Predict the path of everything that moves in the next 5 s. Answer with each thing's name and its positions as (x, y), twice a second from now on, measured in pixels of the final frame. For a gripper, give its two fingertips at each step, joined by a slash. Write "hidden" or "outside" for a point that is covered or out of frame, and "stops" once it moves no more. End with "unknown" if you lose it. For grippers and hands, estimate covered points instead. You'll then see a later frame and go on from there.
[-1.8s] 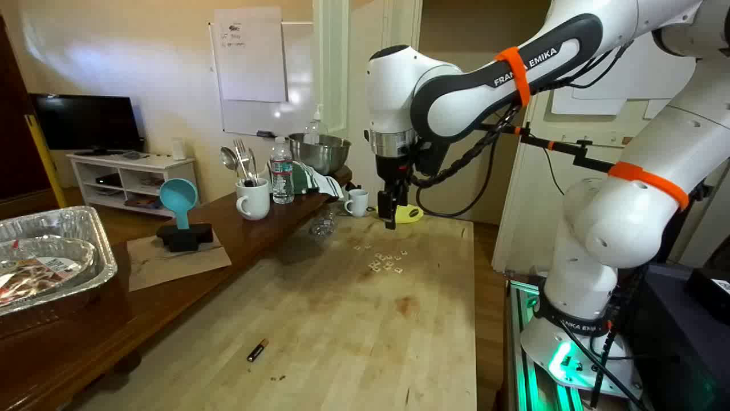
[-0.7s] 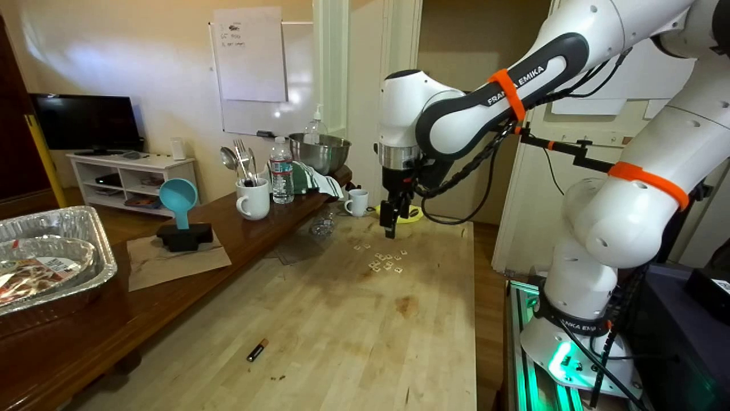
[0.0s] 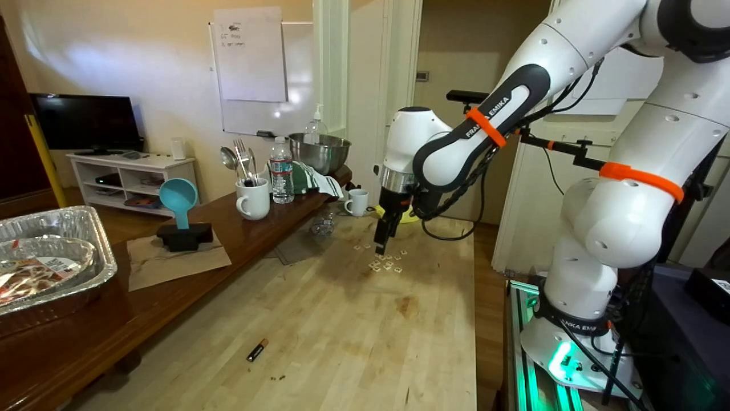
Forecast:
gripper: (390, 237)/(380, 253) (390, 243)/(383, 258) (391, 240)/(388, 258) (393, 245)/(398, 259) (395, 260)/(398, 264) (393, 268)/(393, 269) (393, 269)/(393, 269) (393, 268)/(393, 269) (394, 269)/(395, 269) (394, 270)/(394, 270) (389, 275)/(389, 275)

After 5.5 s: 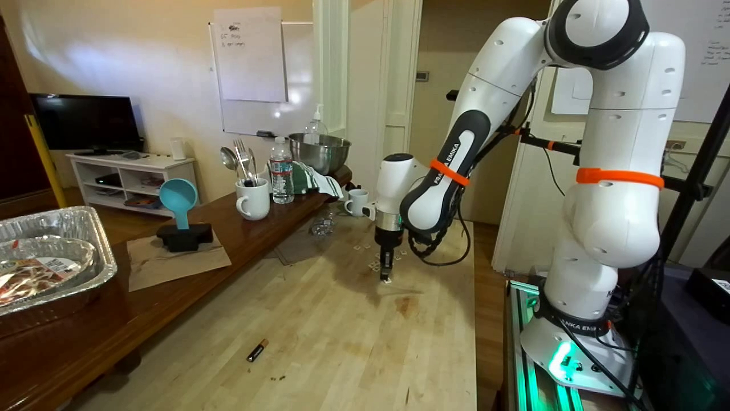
gripper: (384, 278)/(384, 278) (380, 280)/(380, 280) (379, 280)/(379, 281) (378, 277)/(378, 277) (377, 266)/(377, 266) (390, 252)/(390, 252) (396, 251)/(396, 251) (397, 256)/(397, 256) (396, 256)/(396, 257) (394, 262)/(394, 262) (396, 266)/(396, 267)

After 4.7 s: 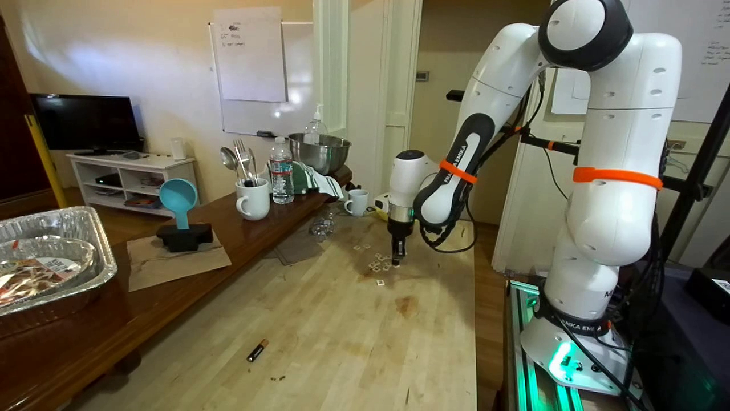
small cream letter tile: (397, 266) (398, 270) (395, 273) (388, 276) (383, 279) stops
gripper: (395, 263)/(395, 264) (396, 268)/(396, 268) (393, 270)/(393, 271) (387, 274)/(386, 274) (380, 275)/(380, 275) (379, 276)/(379, 276) (378, 276)/(378, 277) (379, 277)/(378, 277) (378, 278)/(378, 278) (376, 278)/(376, 278) (377, 270)/(377, 270)

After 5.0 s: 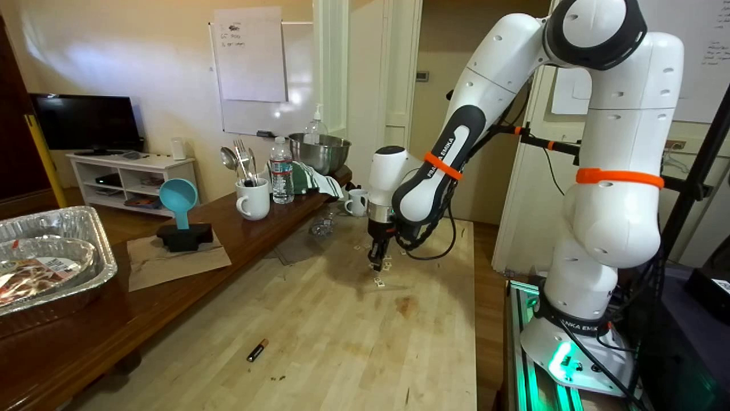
gripper: (377, 270)/(377, 270) (386, 257)/(386, 257) (385, 255)/(385, 255) (385, 260)/(385, 260) (385, 261)/(385, 262) (387, 262)/(387, 263) (393, 265)/(393, 265) (395, 267)/(395, 267) (392, 270)/(392, 270) (387, 270)/(387, 271) (381, 271)/(381, 271)

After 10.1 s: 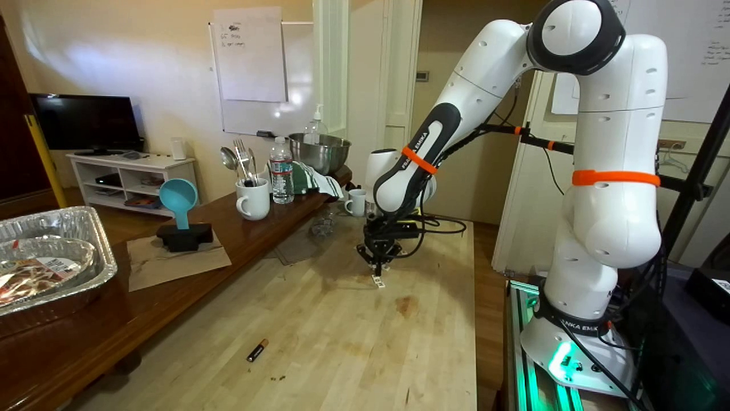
gripper: (378, 274)/(378, 274) (377, 274)/(377, 274) (376, 269)/(375, 269) (380, 268)/(380, 268) (383, 268)/(383, 268) (381, 267)/(381, 267) (380, 266)/(380, 266) (378, 262)/(378, 262) (379, 259)/(378, 259) (375, 260)/(374, 260) (375, 267)/(375, 267)

